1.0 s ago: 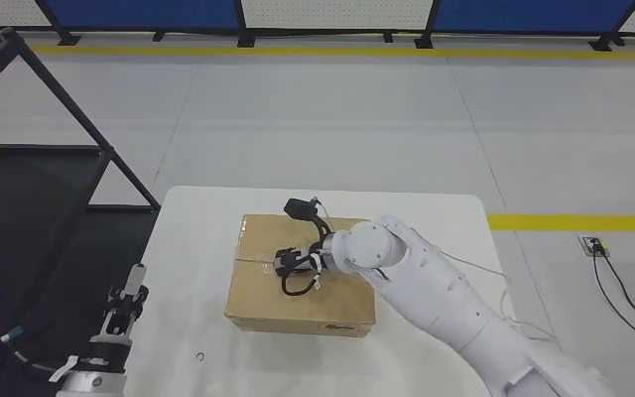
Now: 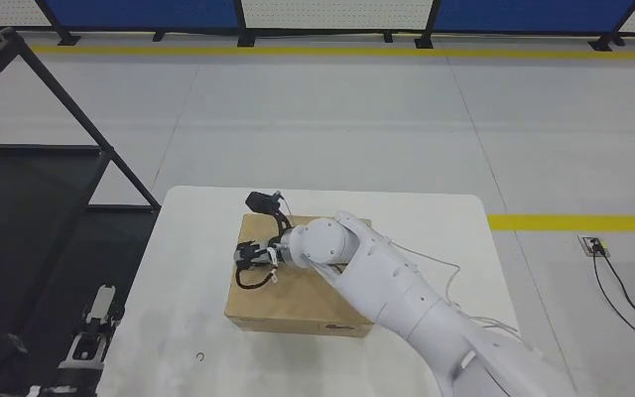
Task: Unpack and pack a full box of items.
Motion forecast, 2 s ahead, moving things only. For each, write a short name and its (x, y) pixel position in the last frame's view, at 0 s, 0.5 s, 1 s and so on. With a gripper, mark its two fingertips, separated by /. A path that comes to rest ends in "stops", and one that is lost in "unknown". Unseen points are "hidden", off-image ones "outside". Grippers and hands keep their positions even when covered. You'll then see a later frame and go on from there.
robot's left gripper: (106, 304)/(106, 288) (124, 291)/(129, 277) (139, 281)/(149, 268) (154, 272)/(168, 260) (161, 266)/(177, 254)
robot's right gripper: (233, 256)/(234, 256) (248, 248)/(249, 248) (282, 250)/(282, 250) (315, 256)/(315, 256) (338, 251)/(339, 251)

